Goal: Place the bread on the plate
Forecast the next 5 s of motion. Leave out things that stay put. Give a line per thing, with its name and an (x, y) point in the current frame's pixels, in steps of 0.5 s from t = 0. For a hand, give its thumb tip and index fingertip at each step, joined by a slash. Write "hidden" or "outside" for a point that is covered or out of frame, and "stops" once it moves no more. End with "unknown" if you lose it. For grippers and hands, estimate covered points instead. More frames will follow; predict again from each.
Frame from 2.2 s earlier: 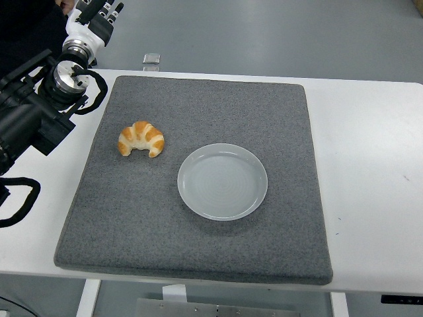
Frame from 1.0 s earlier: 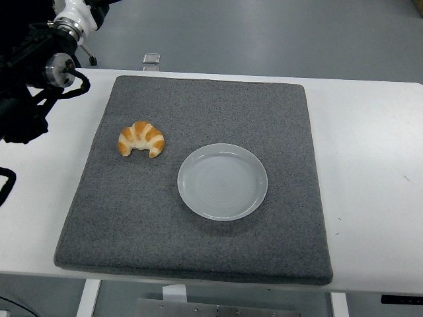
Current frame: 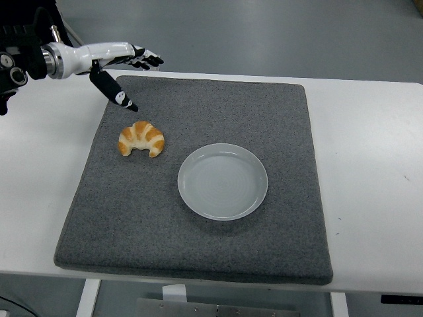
croissant bread: (141, 138) (141, 138) (141, 138) (141, 138) (141, 138) (141, 138) (140, 141) (138, 132) (145, 98) (156, 40) (188, 19)
white and black robot hand: (137, 110)/(163, 62) (130, 141)/(161, 100) (132, 151)/(160, 111) (140, 150)/(165, 113) (143, 151)/(166, 120) (144, 153)/(165, 129) (147, 153)/(162, 138) (145, 143)/(159, 128) (152, 109)/(167, 94) (165, 53)/(182, 35) (195, 35)/(219, 16)

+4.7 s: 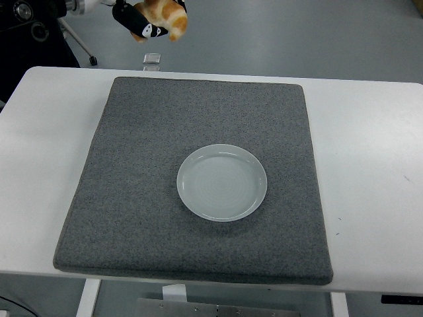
croissant bread: (159, 17) (208, 20) (238, 77) (238, 140) (226, 170) (221, 174) stops
white and black robot hand: (168, 32)/(186, 13) (214, 37)/(241, 18) (239, 94)/(272, 83) (236, 152)/(266, 149) (224, 177)/(250, 177) (220, 182)/(245, 180) (216, 184)/(242, 180) (214, 189)/(250, 178) (218, 185)/(265, 163) (239, 140)/(277, 93) (242, 61)/(245, 16)

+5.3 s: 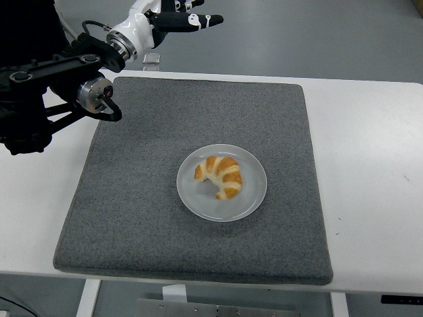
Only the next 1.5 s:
white and black robot hand: (223, 19)/(204, 1) (143, 0)/(123, 0) (105, 0)/(84, 0) (96, 0)/(77, 1)

